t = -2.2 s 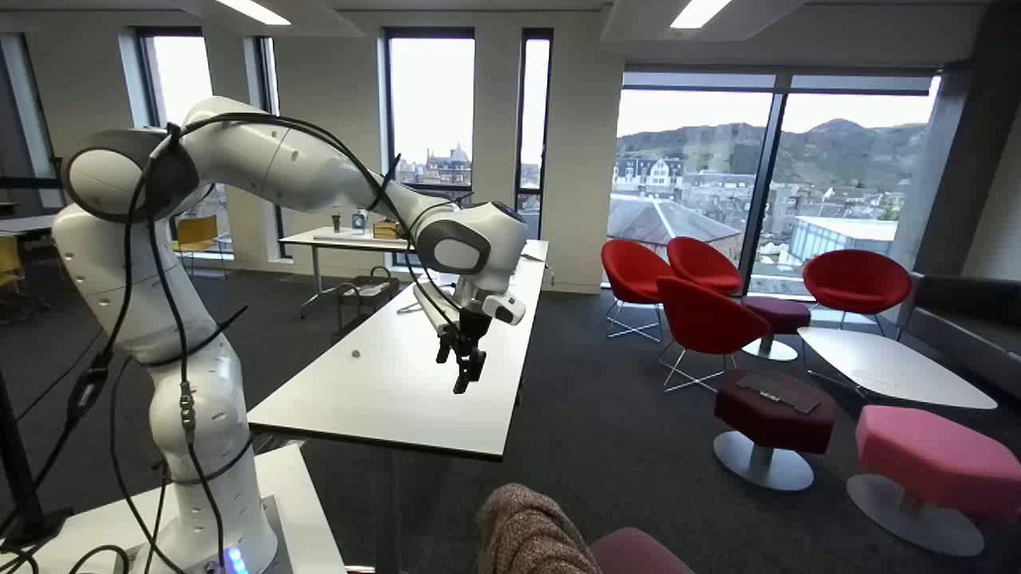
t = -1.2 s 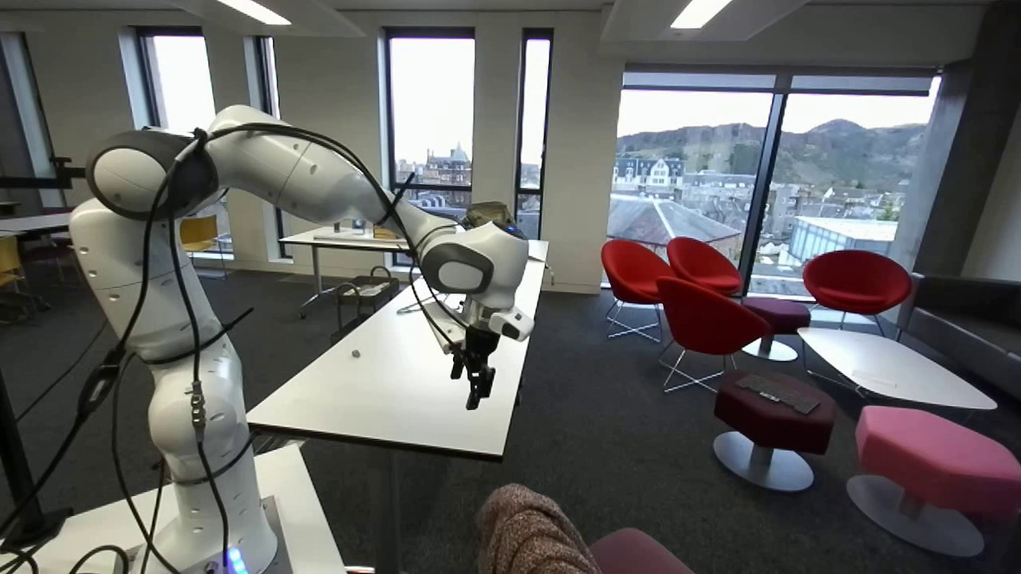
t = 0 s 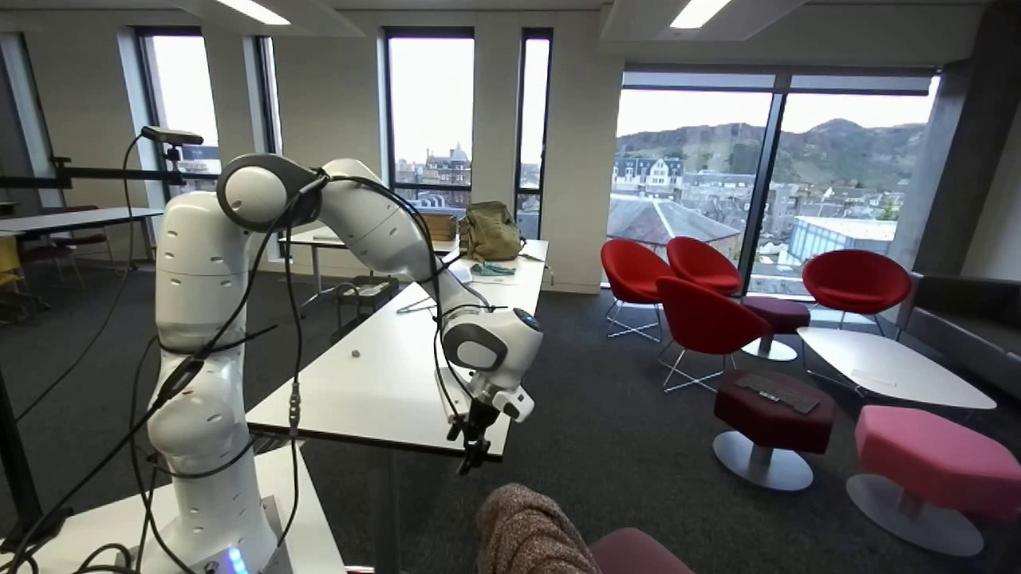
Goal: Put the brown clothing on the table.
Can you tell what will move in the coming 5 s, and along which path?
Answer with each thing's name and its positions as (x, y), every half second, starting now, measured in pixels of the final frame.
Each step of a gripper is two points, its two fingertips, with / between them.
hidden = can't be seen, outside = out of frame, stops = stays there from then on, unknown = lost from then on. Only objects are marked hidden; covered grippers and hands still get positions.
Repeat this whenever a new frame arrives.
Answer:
brown knitted sweater: (533, 542) (533, 542) (533, 542) (533, 542) (534, 545) (535, 546) (536, 547) (536, 547) (528, 547) (512, 538) (500, 522)
gripper: (461, 474)/(451, 442) (461, 501)/(450, 470) (485, 524)/(478, 488) (485, 526)/(481, 489) (471, 547)/(469, 508) outside/(482, 542) (503, 562)/(496, 527) (504, 543)/(501, 530) (478, 540)/(478, 536) (464, 506)/(463, 503) (463, 460)/(462, 457)

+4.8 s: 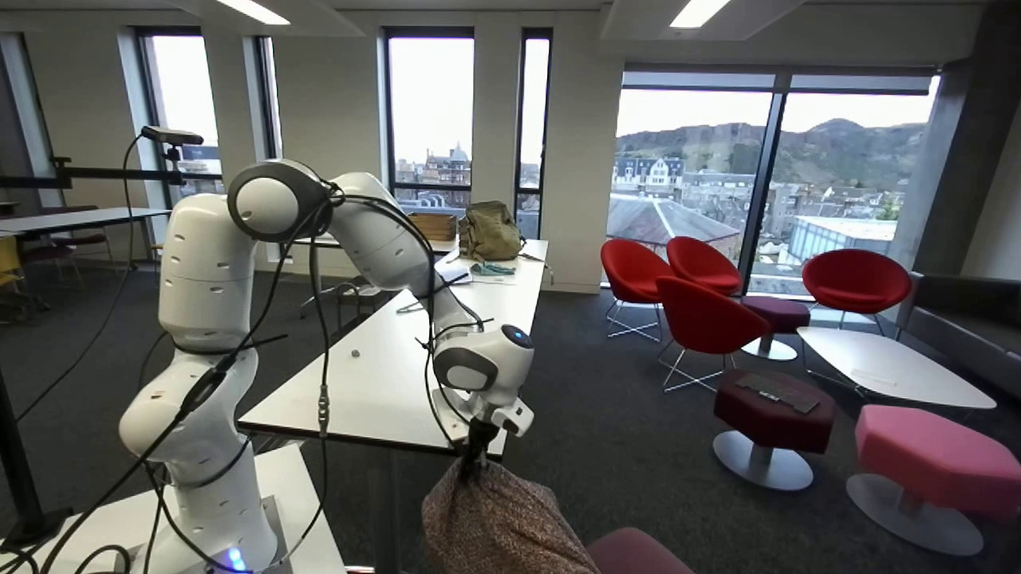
brown knitted sweater: (503, 529) (496, 510) (470, 484) (434, 468) (437, 461) (441, 447) (450, 403) (454, 366) (442, 362) (426, 348) (419, 347)
gripper: (463, 477)/(462, 475) (454, 438)/(453, 436) (419, 405)/(418, 403) (392, 381)/(391, 379) (391, 388)/(389, 386) (411, 344)/(410, 343) (444, 287)/(442, 287) (438, 242)/(436, 243) (431, 248)/(429, 248) (410, 231)/(407, 232) (400, 238)/(397, 238)

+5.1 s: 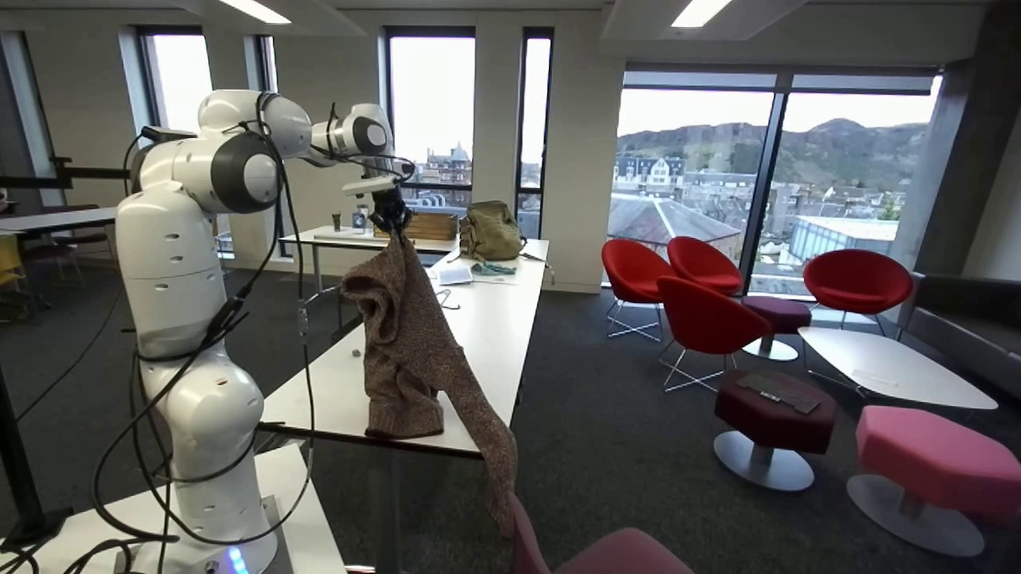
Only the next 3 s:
brown knitted sweater: (418, 349) (427, 388) (429, 402) stops
gripper: (402, 248)/(400, 248) (418, 308)/(415, 307) (410, 347)/(408, 346) (399, 368)/(394, 366) (408, 365)/(388, 357) (421, 311)/(393, 306) (417, 301)/(388, 297)

